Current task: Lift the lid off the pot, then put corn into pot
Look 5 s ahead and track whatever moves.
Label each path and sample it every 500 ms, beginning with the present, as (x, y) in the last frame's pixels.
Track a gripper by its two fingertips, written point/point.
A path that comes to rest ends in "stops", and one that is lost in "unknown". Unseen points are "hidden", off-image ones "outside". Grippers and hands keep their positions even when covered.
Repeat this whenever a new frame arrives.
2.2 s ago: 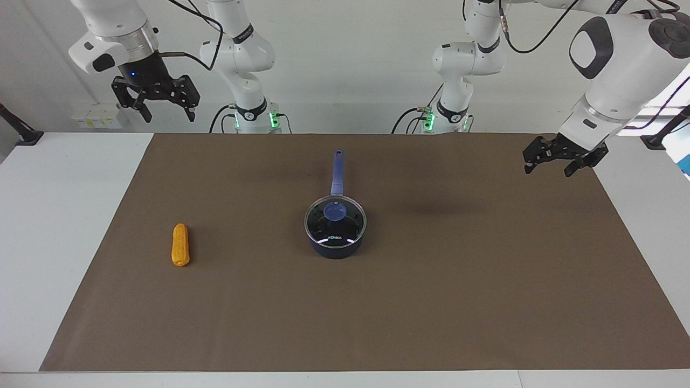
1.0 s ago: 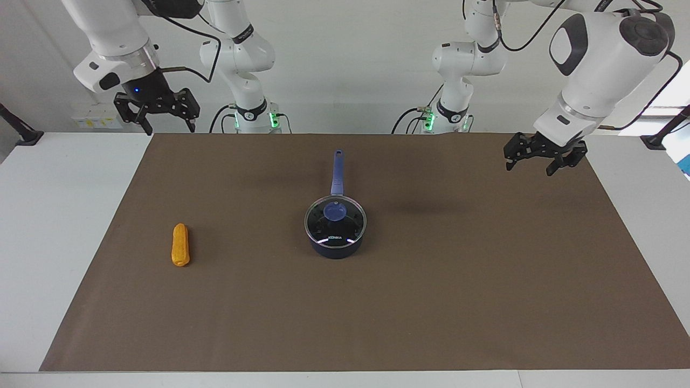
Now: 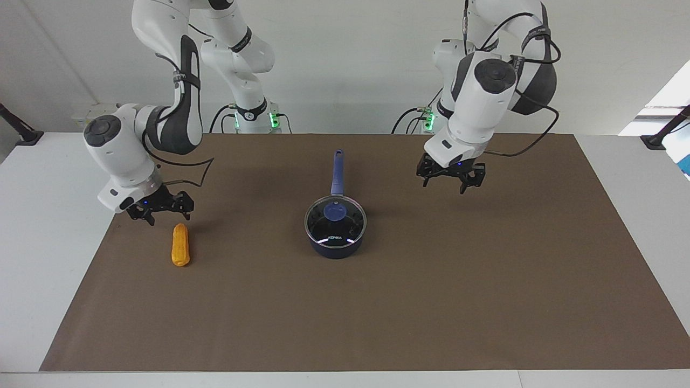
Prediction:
yellow corn cob: (180, 245) (180, 245) (180, 245) (180, 245) (178, 247) (176, 235) (167, 210) (167, 205) (165, 191) (244, 193) (306, 200)
glass lid with blue knob: (335, 221) (335, 221) (335, 221) (335, 221) (335, 221) (335, 221) (336, 221) (341, 220) (352, 219) (424, 223) (480, 225)
robot's left gripper: (427, 184)/(461, 191) (378, 196)/(410, 199) (344, 201)/(375, 200) (327, 206)/(358, 203) (322, 212)/(352, 208) (321, 213)/(351, 209) (324, 213)/(345, 210) (329, 208)/(350, 205) (371, 216)/(394, 214) (435, 216)/(459, 217) (479, 214)/(502, 217)
robot's right gripper: (153, 223)/(186, 218) (160, 248)/(192, 243) (161, 255)/(193, 250) (168, 256)/(192, 253) (173, 256)/(187, 254) (163, 227)/(178, 223) (161, 217)/(176, 213) (158, 213)/(174, 209) (181, 197)/(197, 193) (253, 199)/(268, 197) (307, 207)/(321, 205)

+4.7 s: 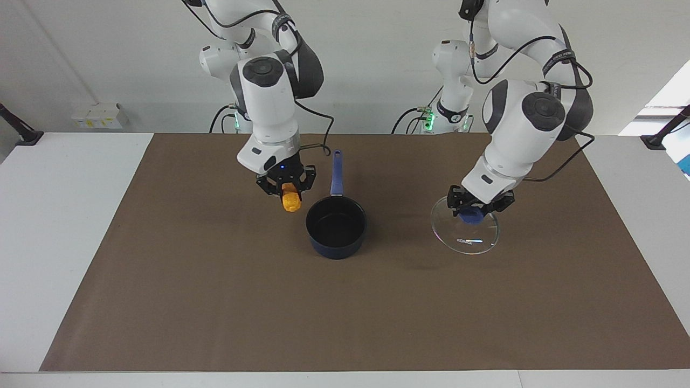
yellow corn cob: (290, 196) (318, 204) (336, 218) (335, 220) (332, 222) (332, 225) (336, 230) stops
glass lid with blue knob: (465, 225) (494, 222) (518, 211) (527, 211) stops
robot's left gripper: (455, 214)/(478, 216) (492, 211)/(514, 215) (514, 200)/(534, 205) (521, 202)/(539, 207) (515, 205)/(536, 210) (524, 207)/(553, 213) (530, 207)/(562, 213) (519, 190)/(553, 192) (530, 170)/(566, 171) (532, 162)/(568, 164) (531, 156)/(568, 158)
robot's right gripper: (284, 202)/(299, 200) (320, 215)/(334, 213) (331, 223)/(344, 221) (330, 224)/(343, 222) (324, 229)/(336, 227) (332, 231)/(345, 229) (322, 234)/(348, 229) (304, 222)/(337, 217) (236, 188)/(273, 188) (189, 151)/(228, 149) (161, 118)/(200, 118)

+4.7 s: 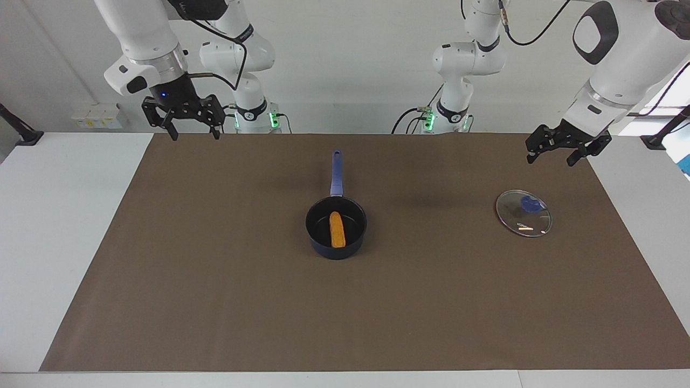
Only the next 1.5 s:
robot's right gripper: (178, 139)/(217, 138) (155, 110)/(196, 109) (155, 113)/(196, 110) (152, 115)/(193, 112)

